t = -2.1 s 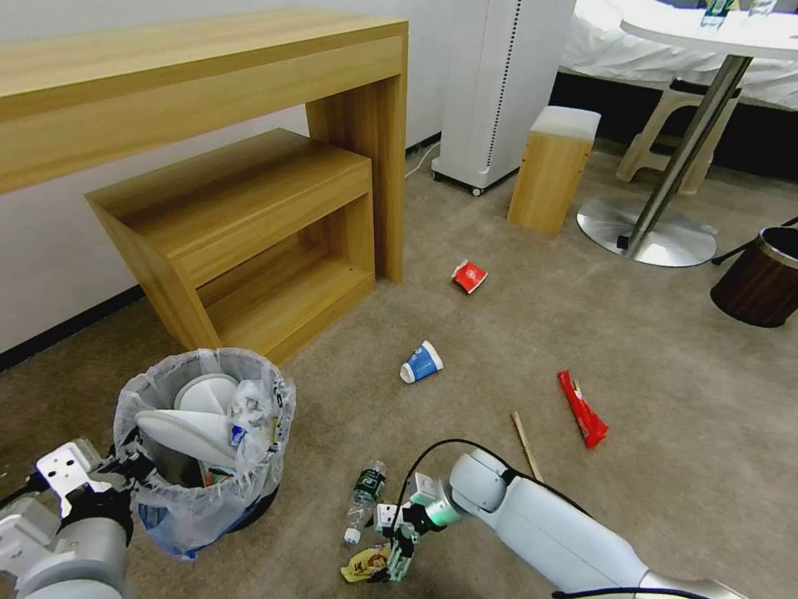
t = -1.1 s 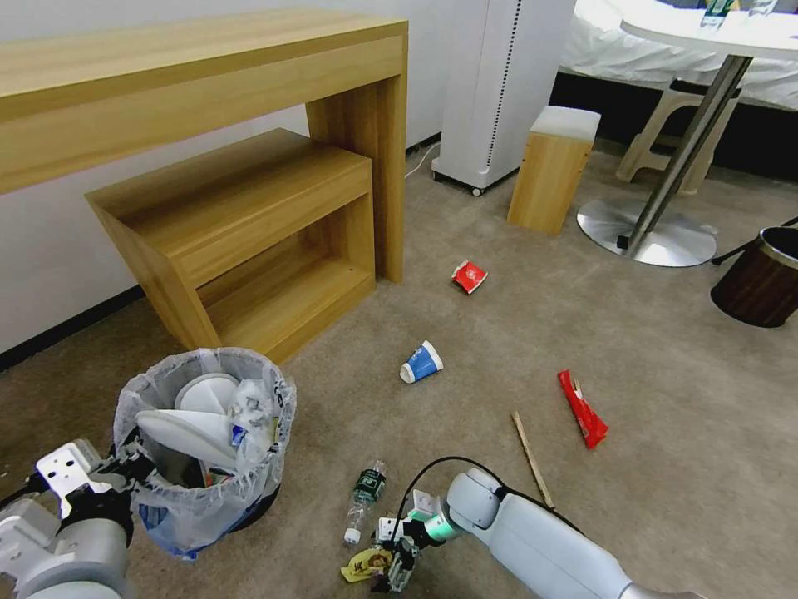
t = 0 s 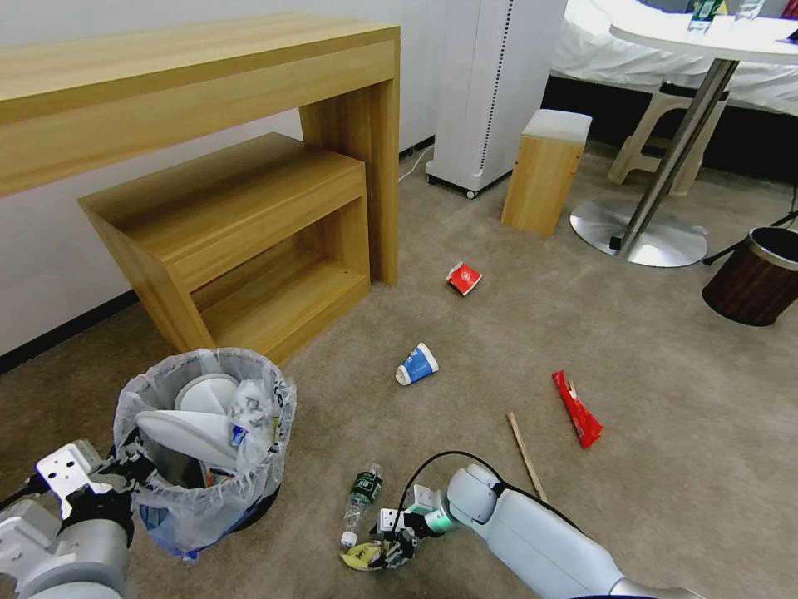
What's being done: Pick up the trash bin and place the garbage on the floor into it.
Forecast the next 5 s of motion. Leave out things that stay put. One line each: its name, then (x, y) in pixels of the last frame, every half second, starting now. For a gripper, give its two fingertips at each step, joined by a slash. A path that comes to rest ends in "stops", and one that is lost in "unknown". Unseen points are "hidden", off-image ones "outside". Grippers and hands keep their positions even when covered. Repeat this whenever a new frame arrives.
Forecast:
yellow snack wrapper: (367, 555) (369, 545) (371, 535) (362, 508) (339, 460) (282, 431) (209, 415) (214, 443) (229, 469) (224, 468) (230, 472)
robot's right gripper: (379, 540)/(378, 571) (378, 544)/(378, 557) (378, 531)/(378, 542) (373, 509)/(373, 514) (356, 455)/(356, 456) (290, 383)/(290, 384) (221, 412)/(221, 412) (224, 427)/(226, 441) (235, 402)/(241, 450) (331, 356)/(326, 419) (398, 417)/(411, 478)

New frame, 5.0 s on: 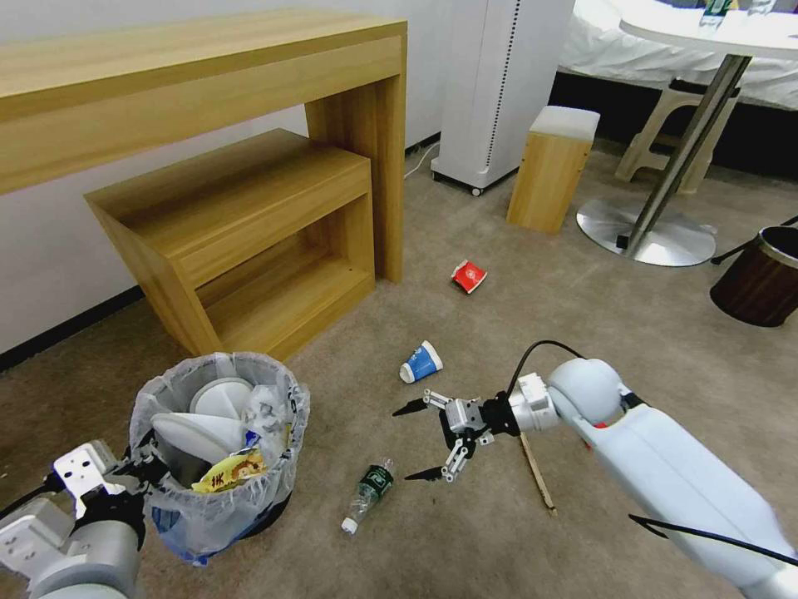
trash bin with plastic liner: (219, 452) (214, 448) (209, 445) (209, 444) (208, 443) (208, 440) (209, 436) (209, 432) (202, 413) (204, 412) (210, 431)
yellow snack wrapper: (231, 472) (226, 469) (223, 466) (223, 463) (221, 463) (222, 461) (223, 458) (223, 454) (224, 435) (232, 431) (233, 450)
plastic bottle with green label: (370, 494) (370, 494) (370, 494) (370, 494) (370, 494) (371, 493) (356, 484) (318, 469) (267, 446) (246, 448) (237, 421)
robot's left gripper: (151, 436)/(153, 435) (142, 437)/(144, 436) (141, 431)/(143, 430) (140, 431)/(142, 429) (138, 432)/(141, 430) (139, 428)/(141, 427) (140, 426)/(142, 424) (140, 423)/(143, 422) (138, 420)/(140, 419) (138, 420)/(140, 418) (140, 427)/(142, 426)
robot's right gripper: (397, 416)/(409, 479) (379, 448)/(392, 498) (375, 465)/(387, 512) (385, 473)/(399, 518) (381, 463)/(392, 507) (383, 463)/(393, 503) (387, 468)/(390, 485) (363, 456)/(363, 458) (292, 429)/(292, 429) (278, 432)/(278, 432) (287, 454)/(287, 454)

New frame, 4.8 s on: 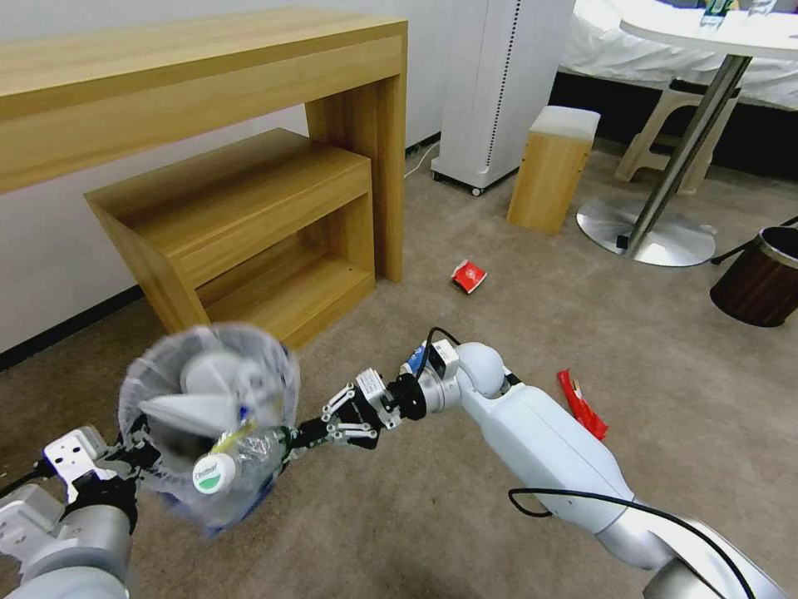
trash bin with plastic liner: (209, 423) (212, 443) (212, 443) (210, 441) (208, 442) (207, 443) (208, 442) (211, 441) (216, 443) (216, 447) (220, 458)
yellow snack wrapper: (237, 441) (227, 464) (229, 462) (229, 460) (228, 461) (226, 464) (227, 464) (229, 463) (233, 466) (234, 469) (238, 478)
plastic bottle with green label: (247, 457) (222, 367) (233, 323) (231, 333) (236, 361) (244, 394) (240, 393) (249, 395) (255, 397) (256, 400) (256, 411)
robot's left gripper: (142, 421)/(144, 420) (143, 429)/(145, 428) (144, 426)/(146, 425) (142, 424)/(144, 423) (142, 423)/(144, 422) (138, 428)/(140, 427) (140, 426)/(142, 425) (141, 425)/(143, 424) (146, 426)/(148, 425) (148, 428)/(150, 426) (153, 442)/(155, 441)
robot's right gripper: (286, 446)/(286, 446) (258, 382)/(258, 383) (270, 345)/(269, 347) (268, 345)/(257, 376) (267, 351)/(251, 405) (245, 356)/(230, 413) (215, 348)/(194, 407) (244, 317)/(221, 374) (277, 326)/(251, 370) (271, 339)/(245, 377) (241, 353)/(215, 395)

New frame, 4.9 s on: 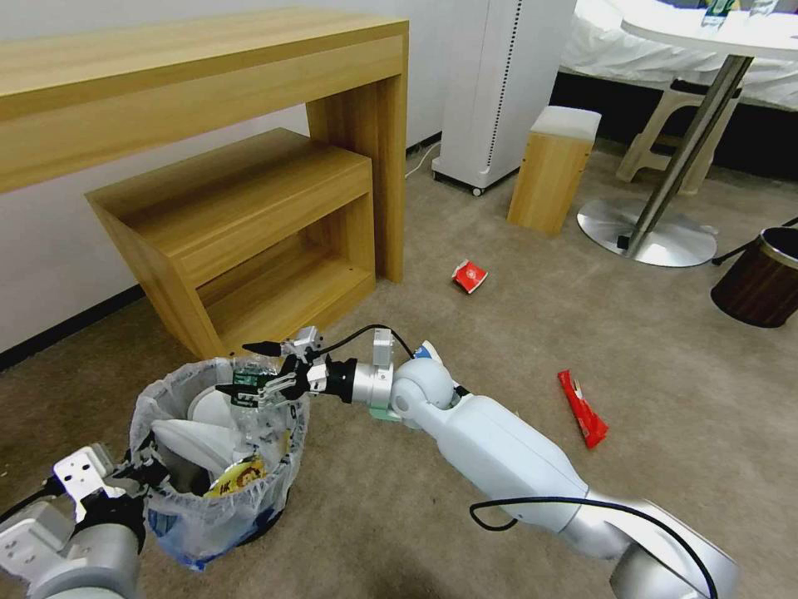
trash bin with plastic liner: (219, 458) (223, 459) (228, 451) (241, 434) (234, 424) (231, 421) (229, 423) (228, 422) stops
yellow snack wrapper: (237, 478) (241, 480) (245, 472) (256, 456) (250, 448) (247, 445) stops
plastic bottle with green label: (256, 409) (259, 418) (266, 408) (275, 392) (270, 384) (268, 381) stops
wooden stick: (534, 462) (534, 462) hidden (534, 462) (534, 462) (534, 462) (523, 457) (501, 448) (504, 458) (510, 501) (516, 524)
long red wrapper: (583, 411) (583, 411) (583, 411) (583, 411) (583, 411) (583, 411) (571, 405) (545, 395) (547, 403) (556, 436) (562, 454)
robot's left gripper: (152, 440)/(154, 439) (157, 441)/(159, 440) (160, 432)/(161, 431) (174, 416)/(176, 415) (167, 404)/(168, 403) (164, 404)/(165, 403) (164, 405)/(166, 404) (160, 404)/(162, 403) stops
robot's right gripper: (244, 350)/(219, 391) (223, 366)/(203, 416) (311, 264)/(282, 303) (580, 213)/(520, 234) outside/(711, 269) outside/(730, 276) outside/(736, 278) outside/(724, 280) (796, 293)/(700, 283) (789, 295)/(694, 285) (689, 347)/(615, 343)

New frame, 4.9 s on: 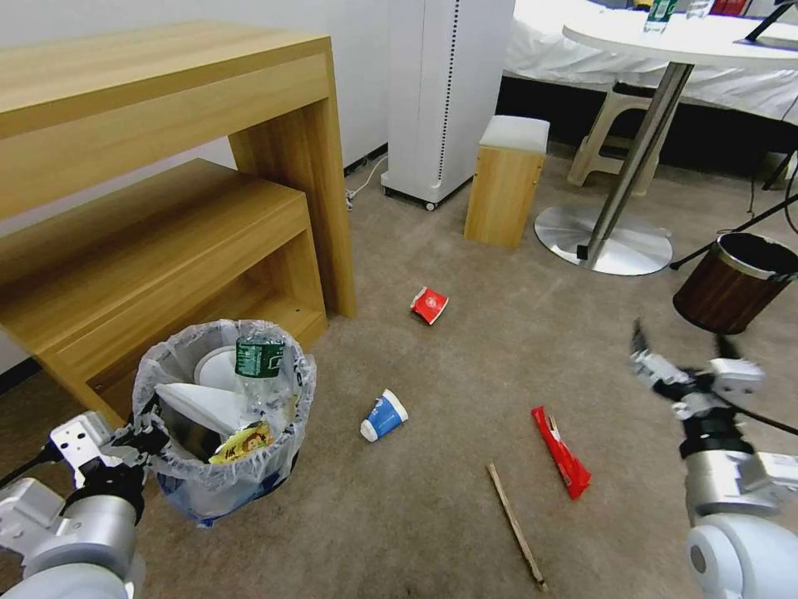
trash bin with plastic liner: (223, 418) (222, 424) (220, 427) (217, 427) (213, 427) (212, 428) (212, 429) (218, 431) (243, 439) (249, 441) (261, 442)
yellow snack wrapper: (242, 443) (241, 449) (239, 452) (236, 452) (233, 452) (230, 453) (229, 453) (236, 455) (260, 462) (266, 464) (276, 467)
plastic bottle with green label: (262, 378) (261, 385) (259, 388) (256, 387) (253, 387) (251, 388) (251, 388) (257, 391) (279, 399) (284, 401) (295, 402)
wooden stick: (516, 524) (516, 524) (516, 524) (516, 524) (516, 524) (515, 524) (516, 525) (491, 428) (453, 335) (364, 283) (278, 286)
robot's left gripper: (155, 401)/(157, 400) (155, 406)/(157, 405) (149, 415)/(151, 413) (144, 413)/(146, 412) (142, 410)/(144, 409) (142, 411)/(144, 410) (142, 412)/(144, 410) (146, 412)/(148, 411) (180, 420)/(182, 419) (185, 421)/(187, 420) (198, 420)/(200, 419)
robot's right gripper: (720, 328)/(640, 321) (588, 424)/(534, 437) (553, 460)/(508, 459) (532, 486)/(488, 487) (522, 500)/(491, 501) (513, 506)/(495, 506) (511, 511)/(506, 512) (489, 443)/(489, 443) (445, 333)/(445, 333) (341, 279)/(341, 279) (273, 292)/(273, 292)

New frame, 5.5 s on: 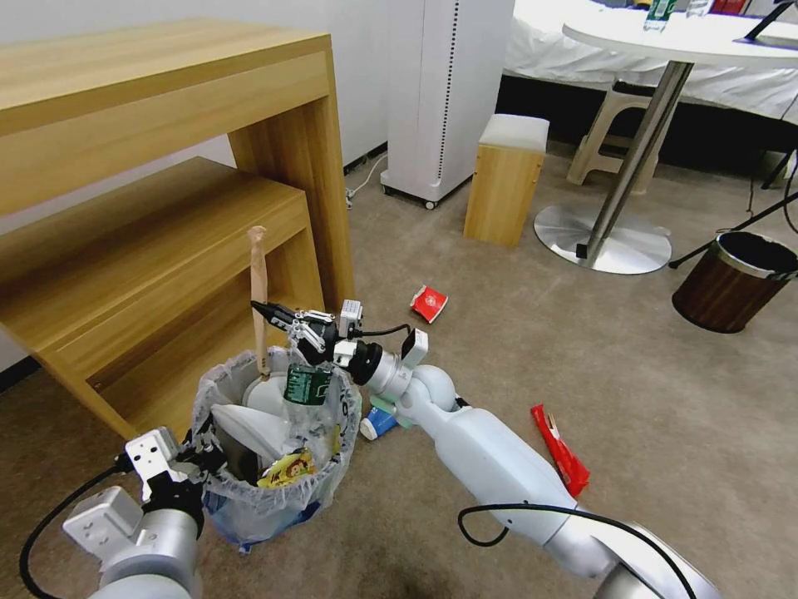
trash bin with plastic liner: (274, 446) (273, 447) (271, 448) (267, 449) (253, 437) (261, 436) (253, 436) stops
yellow snack wrapper: (287, 469) (286, 470) (283, 472) (281, 473) (268, 461) (276, 461) (269, 461) stops
plastic bottle with green label: (308, 406) (307, 407) (303, 408) (299, 407) (288, 398) (295, 398) (289, 397) stops
wooden stick: (259, 303) (268, 310) (269, 331) (277, 402) (267, 394) (276, 398) (269, 398) stops
robot's left gripper: (209, 420)/(211, 419) (207, 421)/(209, 421) (205, 423)/(206, 422) (201, 424)/(202, 423) (187, 415)/(189, 414) (196, 414)/(198, 413) (188, 415)/(190, 414) stops
robot's right gripper: (256, 305)/(256, 305) (268, 307)/(258, 324) (270, 326)/(249, 369) (257, 337)/(237, 391) (406, 277)/(364, 291) (564, 388)/(517, 366) (605, 471)/(556, 448) (596, 474)/(549, 469) (589, 462)/(552, 462) (591, 468)/(553, 468) (578, 471)/(557, 472)

